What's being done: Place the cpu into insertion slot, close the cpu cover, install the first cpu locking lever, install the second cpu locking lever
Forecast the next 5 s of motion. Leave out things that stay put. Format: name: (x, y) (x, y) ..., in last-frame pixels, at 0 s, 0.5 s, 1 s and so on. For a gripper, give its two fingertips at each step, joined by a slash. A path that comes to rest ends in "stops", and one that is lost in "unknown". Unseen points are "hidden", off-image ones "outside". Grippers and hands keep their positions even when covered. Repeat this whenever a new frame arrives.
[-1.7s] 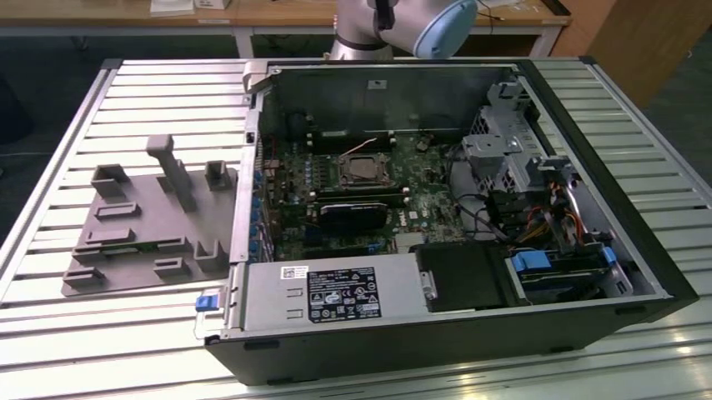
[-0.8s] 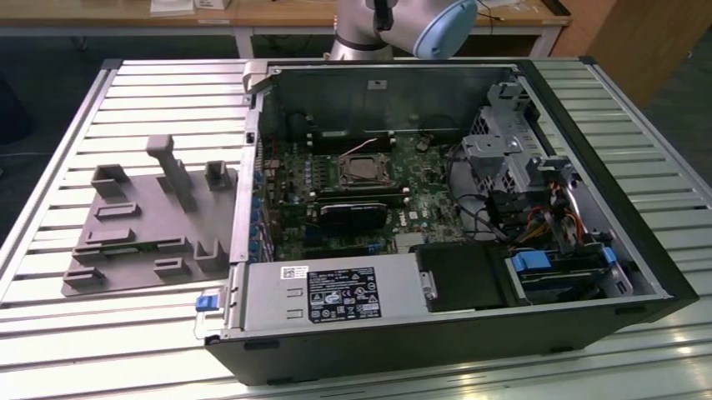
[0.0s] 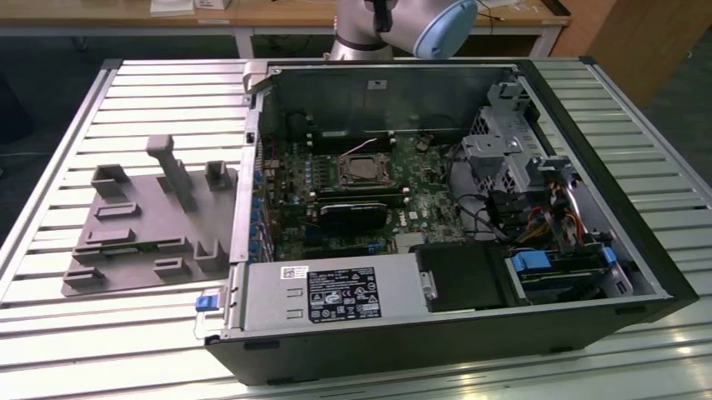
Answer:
gripper: (386, 41)/(385, 41) (384, 44)/(384, 44) (382, 48)/(381, 48) (378, 52)/(378, 52) (375, 56)/(375, 56) (372, 58)/(372, 58) (371, 59)/(370, 59) (370, 61)/(369, 61) (369, 64)/(369, 64) (369, 67)/(369, 67) (369, 70)/(369, 70)

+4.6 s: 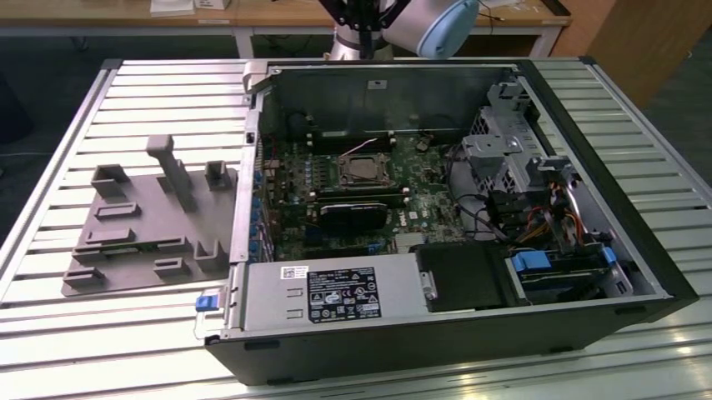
gripper: (369, 67)/(369, 67) (369, 71)/(369, 71) (370, 75)/(370, 75) (370, 81)/(370, 81) (371, 86)/(370, 86) (371, 91)/(370, 90) (371, 94)/(370, 94) (371, 99)/(370, 99) (370, 102)/(370, 102) (370, 106)/(370, 105) (370, 110)/(369, 110)

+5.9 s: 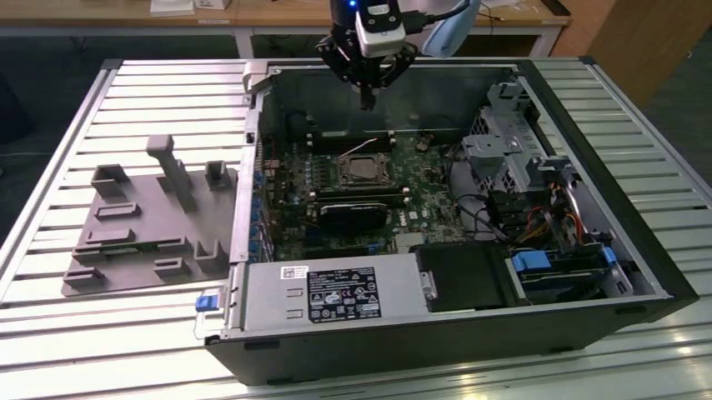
gripper: (369, 115)/(369, 115) (369, 115)/(369, 115) (369, 115)/(368, 115) (368, 115)/(368, 115) (368, 118)/(367, 118) (367, 121)/(367, 121) (367, 124)/(366, 124) (366, 127)/(366, 127) stops

